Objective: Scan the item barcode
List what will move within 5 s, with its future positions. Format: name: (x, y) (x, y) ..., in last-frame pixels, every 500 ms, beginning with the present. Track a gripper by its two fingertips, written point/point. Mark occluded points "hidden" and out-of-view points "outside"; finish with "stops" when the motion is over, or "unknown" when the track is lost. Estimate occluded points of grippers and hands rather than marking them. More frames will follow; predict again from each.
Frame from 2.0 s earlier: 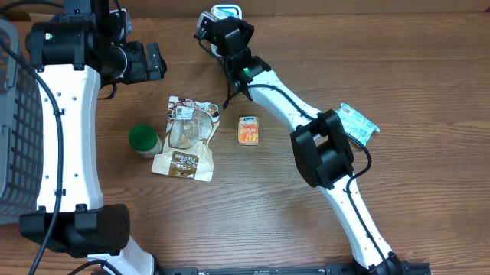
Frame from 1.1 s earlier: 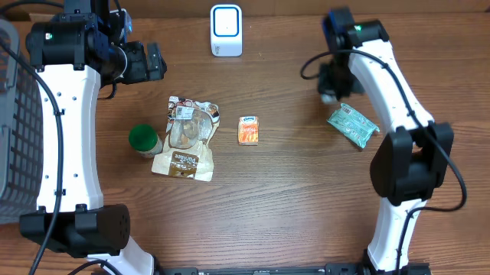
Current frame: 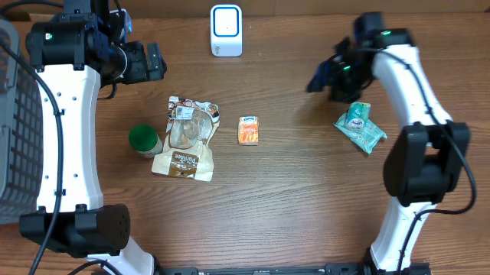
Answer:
small orange tissue pack: (248, 131) (248, 131) (251, 131) (249, 116) (263, 60) hidden hidden hidden (224, 9) (224, 14) (225, 39)
robot's right gripper: (304, 92)/(323, 98) (250, 135)/(263, 138) (258, 139)/(258, 139) (248, 127)/(248, 127) (268, 72)/(268, 72) (261, 74)/(261, 74) (268, 6)/(269, 6) outside (235, 15)/(235, 15) (235, 20)/(235, 20) (235, 45)/(235, 45)

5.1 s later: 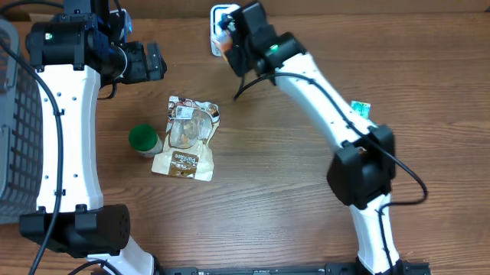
small teal tissue pack: (358, 115) (358, 115) (362, 116) (370, 116) stops
small orange tissue pack: (225, 45) (291, 79) (340, 108) (354, 119) (346, 115) (341, 113) (341, 113) (341, 113) (341, 113) (341, 113) hidden
beige and brown snack bag: (188, 139) (188, 139) (188, 139) (188, 139) (188, 139) (188, 139) (183, 141) (184, 141) (236, 138) (242, 134) (238, 132)
robot's left gripper: (117, 77)/(160, 69) (117, 77)/(160, 69) (117, 77)/(160, 69) (117, 77)/(160, 69) (117, 77)/(160, 69) (117, 77)/(160, 69) (117, 77)/(160, 69) (117, 77)/(160, 69) (117, 77)/(160, 69) (119, 77)/(162, 69) (197, 90)/(197, 90)
robot's right gripper: (244, 59)/(244, 59) (309, 99)/(309, 99) (351, 118)/(351, 118) (360, 119)/(379, 127) (303, 90)/(330, 99) (223, 122)/(248, 126) (196, 132)/(215, 138) (200, 146)/(200, 146) (250, 140)/(250, 140) (255, 137)/(255, 137) (246, 124)/(255, 125)

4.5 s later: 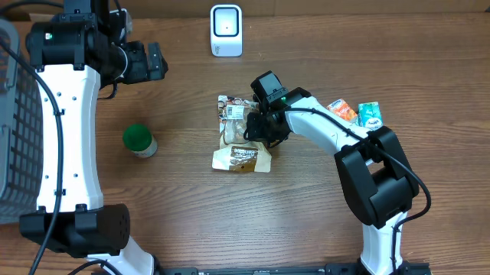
beige and brown snack bag: (242, 134) (238, 132) (234, 129) (237, 133) (236, 133) (236, 131) (243, 126) (249, 121) (259, 75) (269, 14) (259, 6)
robot's left gripper: (119, 77)/(162, 69) (197, 90)/(197, 90) (223, 127)/(223, 127) (222, 138)/(222, 138) (222, 137)/(222, 137) (221, 138)/(221, 138) (195, 125)/(195, 125) (153, 90)/(161, 89) (120, 96)/(155, 85) stops
robot's right gripper: (255, 137)/(255, 137) (246, 124)/(255, 125) (247, 123)/(258, 125) (251, 129)/(262, 132) (244, 133)/(252, 137) (242, 141)/(242, 141) (254, 135)/(254, 135) (257, 135)/(257, 135) (261, 111)/(261, 111) outside (256, 6)/(256, 6)

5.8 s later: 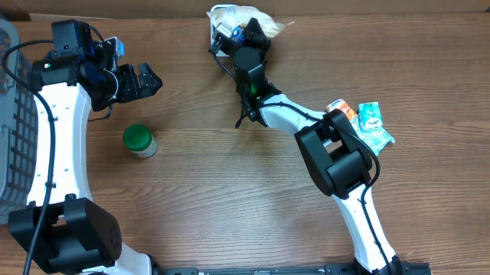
beige and brown snack bag: (247, 21) (236, 27) (274, 33) (331, 112) (345, 135) stops
jar with green lid: (140, 141) (140, 141) (140, 141) (140, 141) (140, 141) (140, 141) (140, 141) (140, 141) (140, 141) (166, 136) (201, 133)
robot's left gripper: (120, 96)/(155, 85) (120, 96)/(155, 85) (120, 96)/(155, 85) (120, 96)/(155, 85) (120, 96)/(155, 85) (120, 96)/(155, 85) (126, 96)/(156, 85) (112, 111)/(112, 111) (102, 144)/(102, 144) (121, 137)/(121, 137) (191, 128)/(191, 128)
robot's right gripper: (255, 22)/(255, 22) (245, 28)/(245, 28) (281, 49)/(281, 49) (341, 117)/(341, 117) (348, 128)/(371, 131) (304, 95)/(334, 97) (284, 103)/(312, 103) stops

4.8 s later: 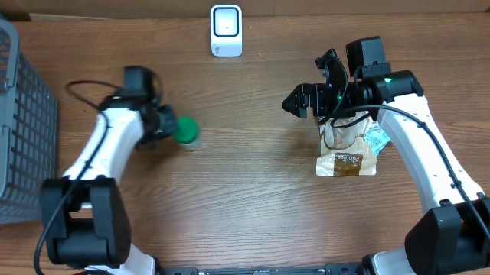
jar with green lid: (187, 133) (227, 134) (227, 134) (227, 134) (227, 135) (230, 142) (235, 149) (235, 151) (232, 151) (227, 151) (223, 149)
robot's left gripper: (166, 129)/(166, 129) (202, 128)/(203, 128) (134, 103)/(155, 94) (123, 105)/(158, 90) stops
robot's right gripper: (285, 106)/(315, 107) (286, 105)/(313, 106) (224, 110)/(258, 117) (217, 121)/(246, 126) (214, 135)/(235, 127) (228, 151)/(238, 129) (218, 157)/(234, 127) (215, 137)/(250, 134) (222, 143)/(251, 141) (227, 146)/(247, 144) (215, 142)/(229, 132)

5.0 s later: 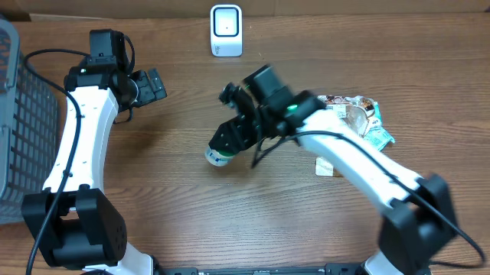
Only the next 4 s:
jar with green lid: (221, 150) (251, 129) (251, 127) (235, 135) (233, 126) (230, 119) (229, 115) stops
robot's right gripper: (215, 144)/(230, 134) (256, 111)/(254, 100) (238, 116)/(248, 105) (220, 123)/(237, 114) (219, 117)/(236, 108) (218, 113)/(236, 103) (218, 112)/(239, 102) (223, 125)/(246, 101) (220, 122)/(235, 94)

